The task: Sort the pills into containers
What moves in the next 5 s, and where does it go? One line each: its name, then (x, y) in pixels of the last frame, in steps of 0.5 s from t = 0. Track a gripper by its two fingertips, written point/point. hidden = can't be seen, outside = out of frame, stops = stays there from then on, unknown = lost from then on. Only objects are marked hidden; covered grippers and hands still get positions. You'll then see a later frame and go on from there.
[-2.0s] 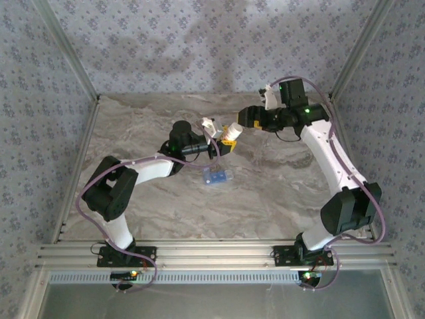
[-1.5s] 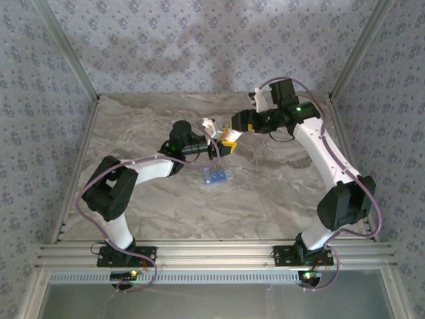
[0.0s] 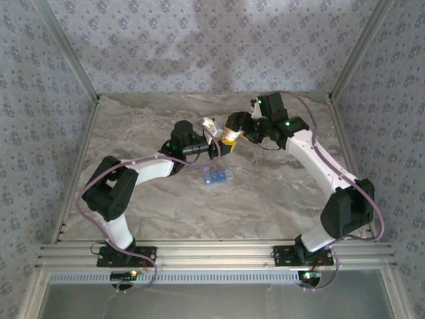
robot's right gripper: (228, 125)/(240, 133) (238, 117)/(252, 122) (234, 128)/(247, 129) (233, 131)/(242, 131) (232, 129)/(239, 132) (233, 124)/(245, 132) (237, 114)/(251, 119) (229, 125)/(242, 127) (231, 126)/(238, 128) (231, 121)/(240, 126) (236, 119)/(251, 124)

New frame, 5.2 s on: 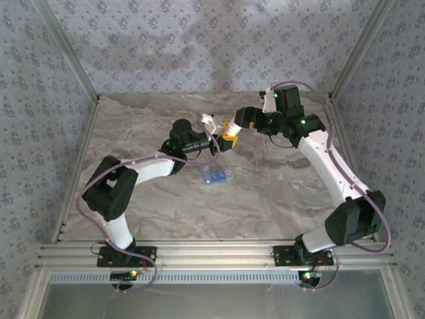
white pill bottle with orange label: (232, 130) (232, 131) (231, 131) (231, 133) (240, 141) (258, 146) (265, 152) (266, 154) (266, 155) (266, 156) hidden
robot's left gripper: (233, 128)/(237, 137) (234, 129)/(238, 138) (234, 129)/(237, 138) (232, 130)/(236, 140) (218, 128)/(230, 146) (184, 122)/(206, 132) (168, 125)/(192, 132) (169, 128)/(193, 132) (165, 130)/(189, 131) (176, 134)/(181, 134) (187, 146)/(188, 146)
robot's right gripper: (235, 119)/(251, 124) (230, 121)/(244, 124) (231, 122)/(238, 124) (230, 123)/(238, 125) (239, 129)/(246, 131) (259, 137)/(267, 138) (264, 142)/(273, 143) (264, 146)/(273, 148) (259, 137)/(275, 141) (226, 150)/(241, 149) (222, 169)/(237, 166)

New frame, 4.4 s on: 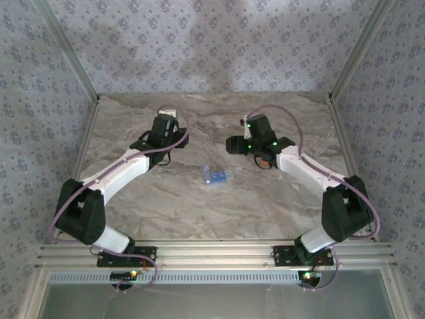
robot's left gripper: (170, 133)/(184, 132) (186, 143)/(186, 143) (194, 151)/(194, 151) (198, 156)/(198, 156) (201, 159)/(202, 159) (203, 163)/(204, 163) (208, 166)/(209, 166) (209, 174)/(209, 174) (210, 180)/(210, 180) stops
robot's right gripper: (230, 144)/(246, 143) (222, 166)/(237, 164) (223, 173)/(238, 170) (224, 175)/(238, 173) (224, 175)/(238, 173) (224, 176)/(237, 173) (223, 175)/(237, 172) stops

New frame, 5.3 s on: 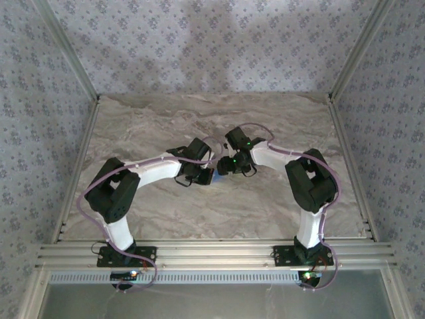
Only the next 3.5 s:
robot's left gripper: (208, 181)/(209, 181) (206, 176)/(206, 176) (182, 143)/(202, 148) (150, 128)/(176, 131) (118, 136)/(144, 136) (122, 156)/(145, 157) (125, 154)/(148, 156) (120, 150)/(142, 148)
robot's right gripper: (222, 172)/(235, 171) (221, 169)/(234, 168) (224, 149)/(239, 149) (257, 118)/(279, 123) (292, 129)/(316, 138) (299, 146)/(323, 154) (293, 151)/(317, 157) (290, 152)/(312, 156)

